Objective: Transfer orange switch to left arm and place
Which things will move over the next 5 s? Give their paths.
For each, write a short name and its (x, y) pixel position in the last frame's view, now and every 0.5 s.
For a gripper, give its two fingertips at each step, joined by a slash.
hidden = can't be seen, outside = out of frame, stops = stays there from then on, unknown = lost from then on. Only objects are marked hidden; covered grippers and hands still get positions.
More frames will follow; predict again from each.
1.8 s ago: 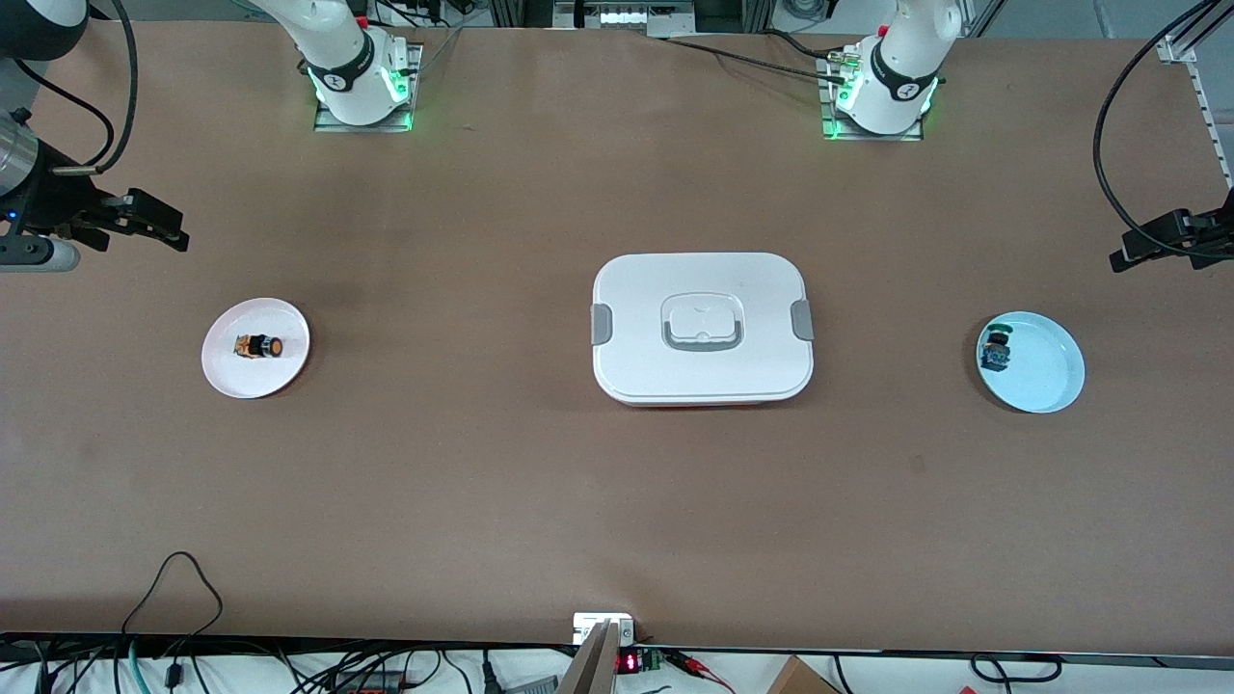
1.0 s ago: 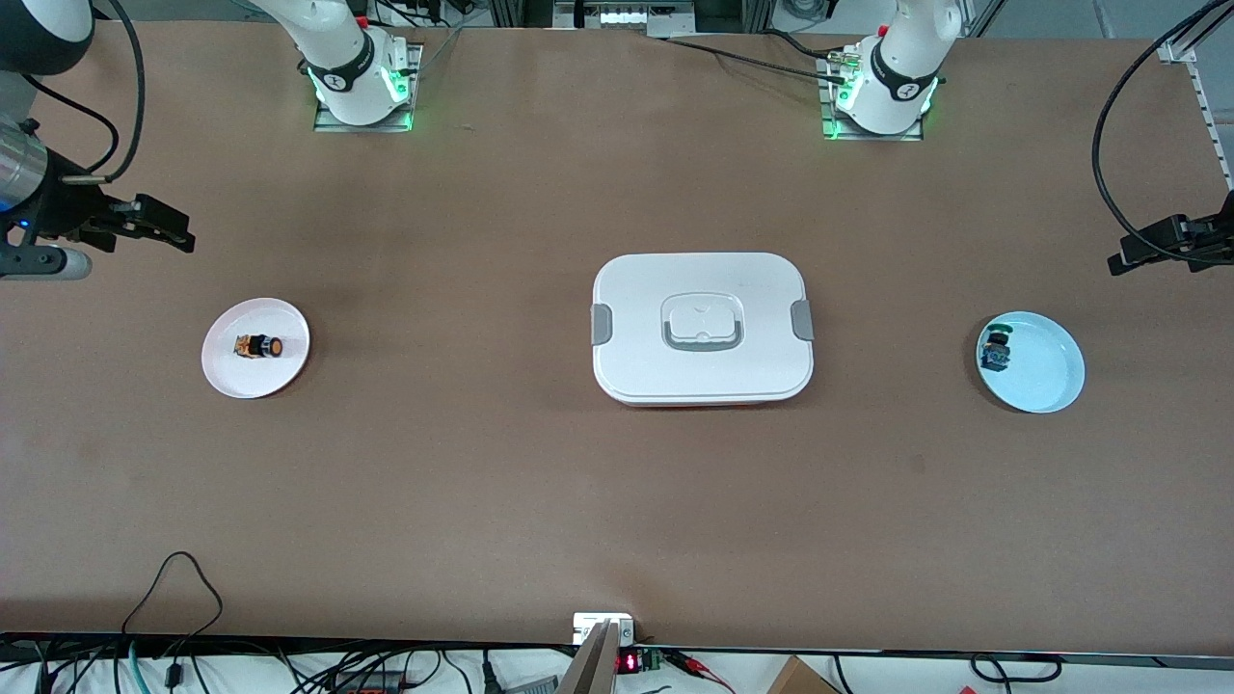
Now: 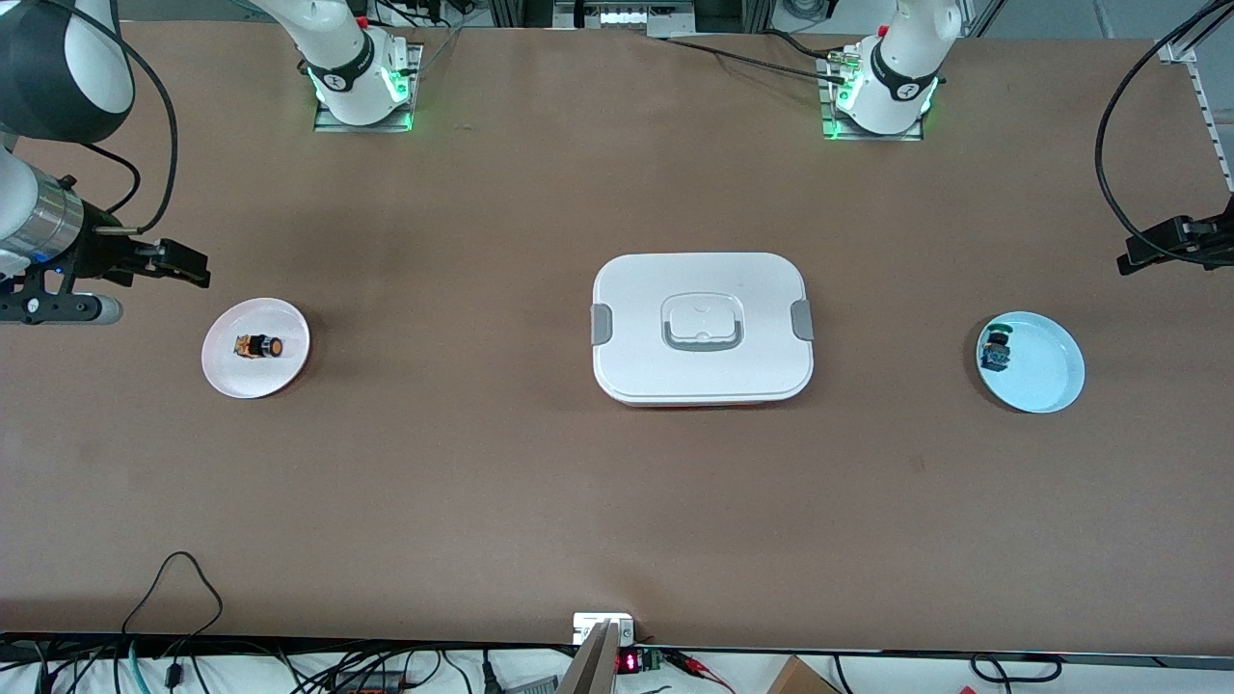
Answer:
robot's right gripper: (133, 279)/(203, 281) (141, 310)/(211, 312) (154, 329)/(219, 332) (190, 337)/(248, 336) (199, 338)/(253, 338) (223, 339)/(273, 338) (230, 347)/(280, 345) stops

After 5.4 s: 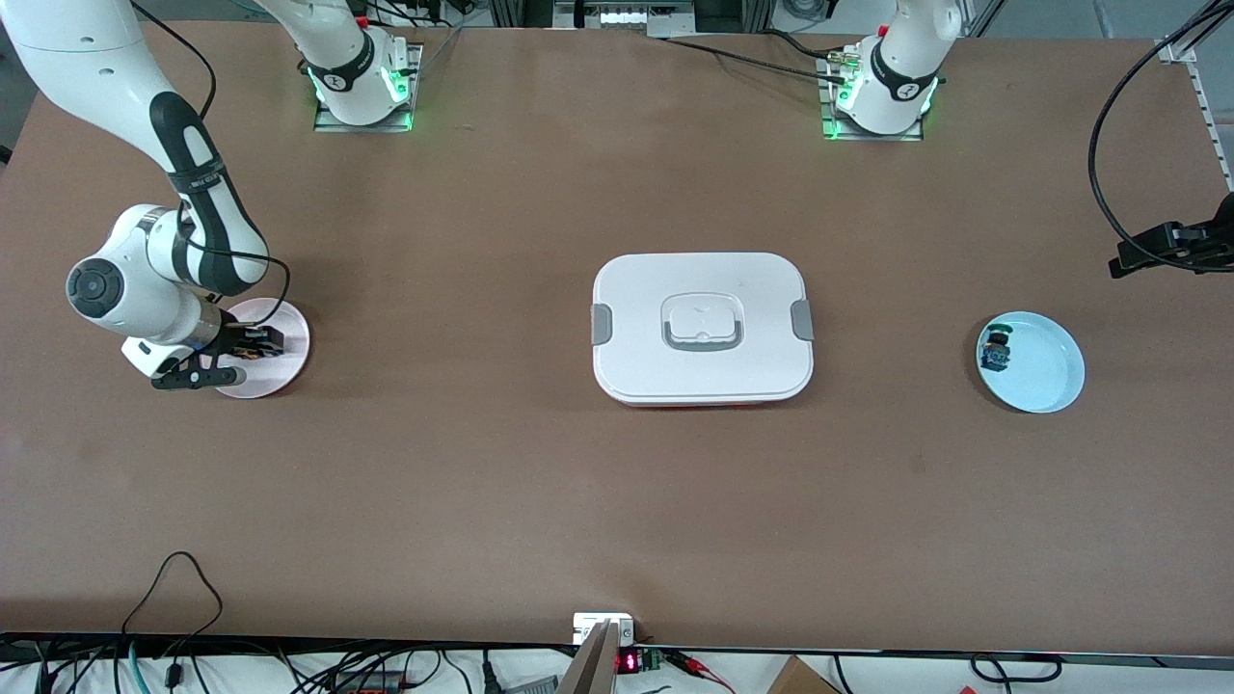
orange and black switch: (258, 347) (258, 341) (252, 333) (269, 324) (341, 315) (439, 280) (539, 246) (624, 219) (670, 208) (675, 208) (681, 208)
robot's left gripper: (1114, 271)/(1191, 268) (1110, 271)/(1187, 269) (1107, 271)/(1184, 269) (1102, 271)/(1179, 270) (1095, 260)/(1171, 259) (1043, 213)/(1090, 222) (1049, 223)/(1015, 239) (962, 257)/(913, 274) (844, 251)/(815, 273) (738, 204)/(733, 235) (706, 178)/(709, 209)
robot's right gripper: (239, 351)/(276, 349) (244, 345)/(281, 341) (231, 345)/(269, 337) (249, 347)/(291, 328) (326, 338)/(362, 307) (435, 312)/(454, 261) (555, 264)/(558, 204) (641, 252)/(641, 190) (680, 239)/(681, 176) (699, 233)/(699, 172) (697, 236)/(697, 176)

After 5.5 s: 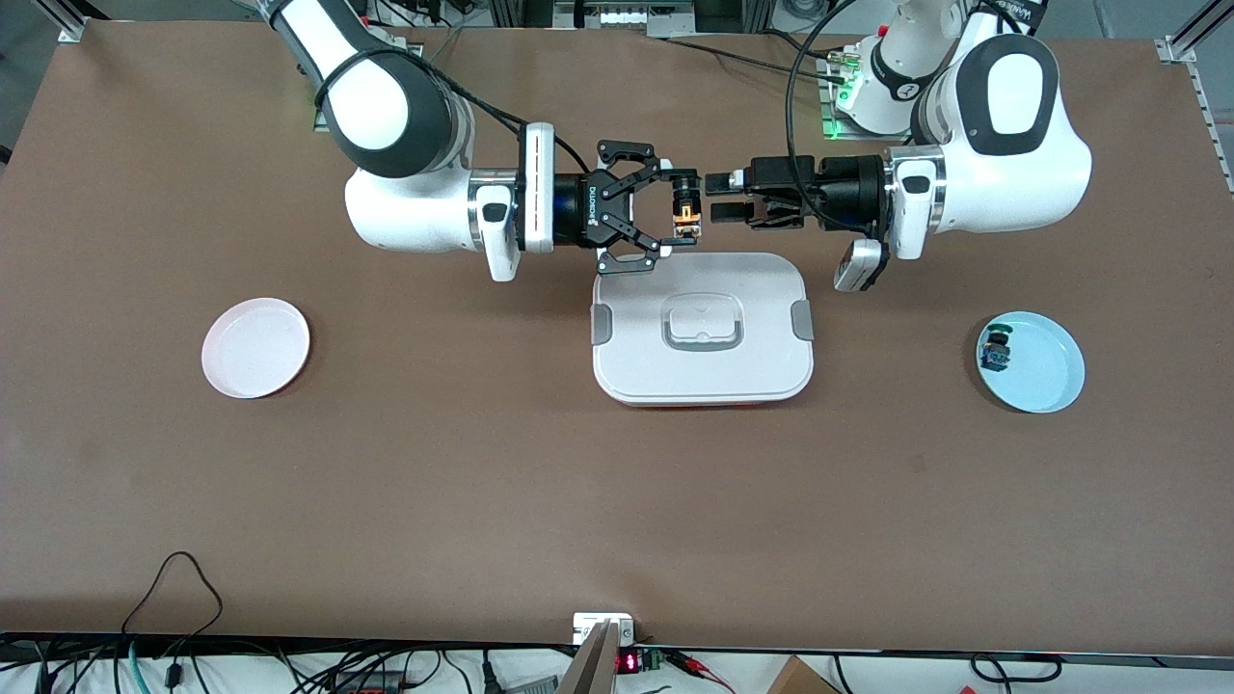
orange and black switch: (686, 208) (686, 208) (686, 208) (690, 210) (759, 226) (874, 251) (989, 277) (1072, 317) (1072, 344) (1045, 361) (1047, 364)
robot's left gripper: (705, 185)/(710, 212) (690, 198)/(696, 219) (677, 208)/(680, 218) (679, 211)/(682, 221) (701, 223)/(705, 234) (840, 260)/(846, 268) (973, 280)/(993, 285) (1060, 321)/(1084, 325) (1062, 349)/(1086, 352) (1030, 366)/(1054, 369) (1038, 370)/(1061, 373)
robot's right gripper: (696, 238)/(695, 178) (696, 237)/(695, 177) (696, 237)/(695, 177) (690, 244)/(690, 169) (661, 266)/(665, 185) (562, 304)/(565, 224) (468, 314)/(465, 237) (385, 323)/(389, 254) (314, 321)/(347, 273) (266, 293)/(321, 272) (187, 268)/(253, 260)

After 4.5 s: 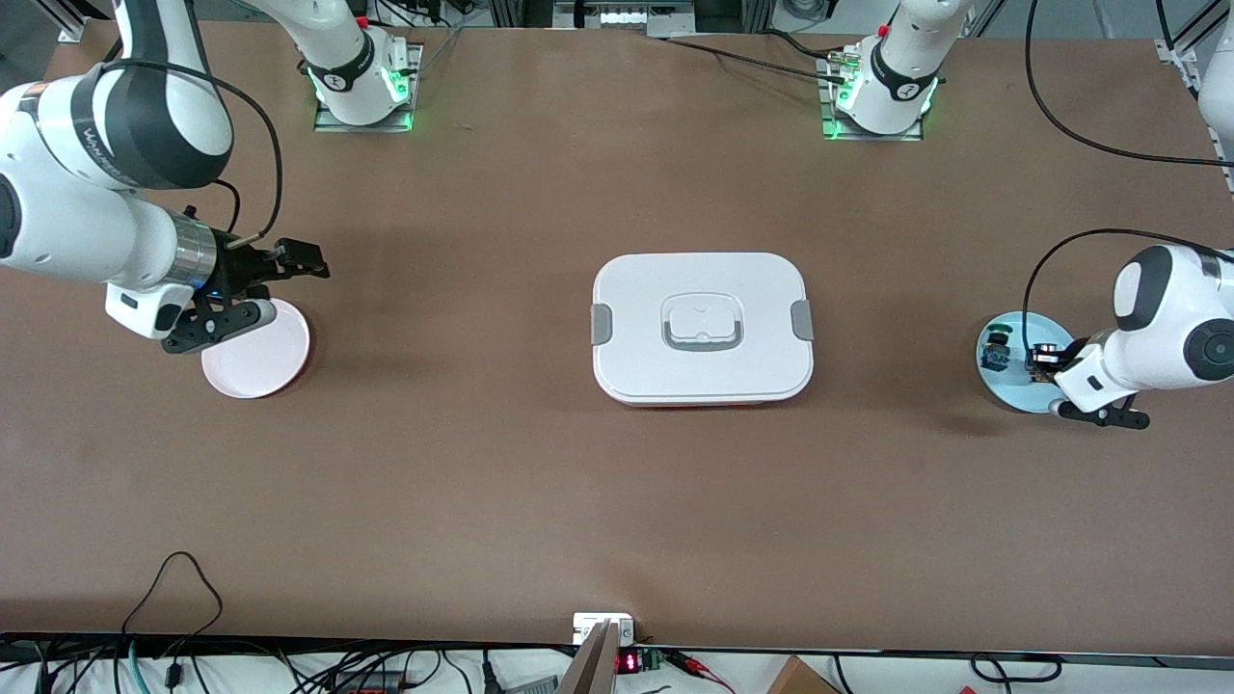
robot's left gripper: (1031, 366)/(1054, 369) (1038, 370)/(1061, 373) (1037, 375)/(1080, 380) (1056, 384)/(1113, 387) (1074, 369)/(1138, 376) (1072, 329)/(1142, 348) (1065, 259)/(1158, 275) (1108, 232)/(1186, 237) (1074, 256)/(1146, 261) (1056, 258)/(1128, 264) (1047, 257)/(1120, 262)
robot's right gripper: (268, 294)/(322, 272) (191, 268)/(257, 260) (131, 272)/(201, 268) (134, 276)/(211, 274) (134, 286)/(209, 284) (103, 276)/(181, 277) (100, 262)/(177, 263) stops

